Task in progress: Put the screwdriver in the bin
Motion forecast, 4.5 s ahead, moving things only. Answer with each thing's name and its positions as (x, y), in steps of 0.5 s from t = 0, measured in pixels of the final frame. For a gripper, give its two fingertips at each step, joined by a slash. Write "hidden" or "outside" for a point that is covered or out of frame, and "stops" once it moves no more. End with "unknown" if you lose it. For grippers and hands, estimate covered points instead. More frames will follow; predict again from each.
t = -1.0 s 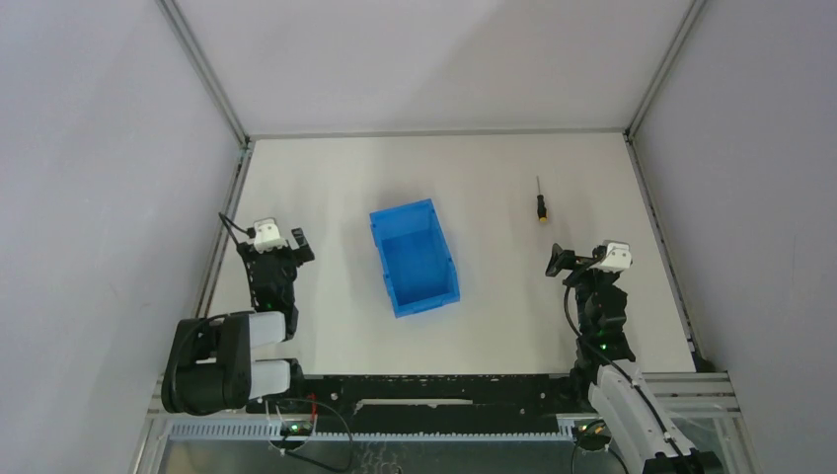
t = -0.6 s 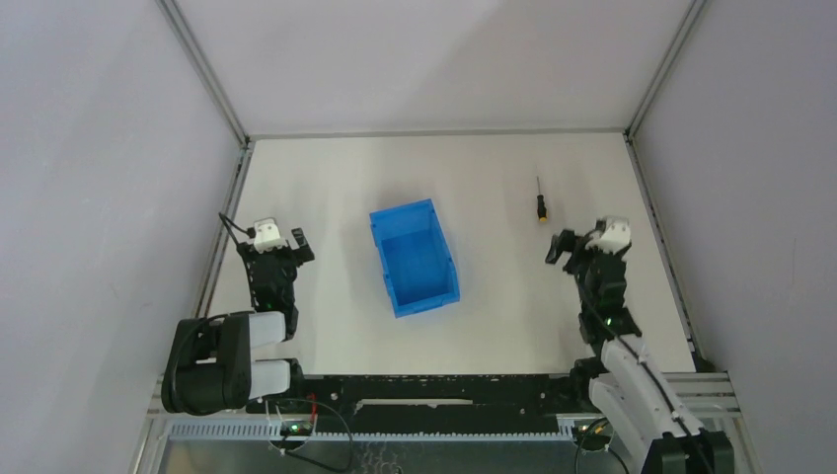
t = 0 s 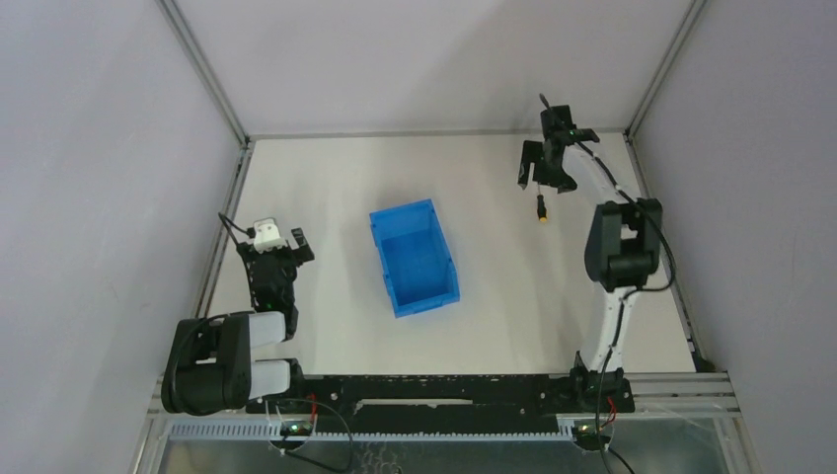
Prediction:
black and yellow screwdriver: (540, 202) (542, 202) (549, 192) (527, 175) (432, 222) (422, 245) (421, 263) stops
right gripper: (522, 186)/(558, 192) (534, 204)/(559, 207) (544, 195)/(554, 196) (521, 178)/(531, 179) (428, 223)/(438, 221) (416, 245)/(427, 242) (413, 263)/(425, 257) (446, 226)/(471, 226) (538, 193)/(561, 201) (582, 198)/(604, 207)

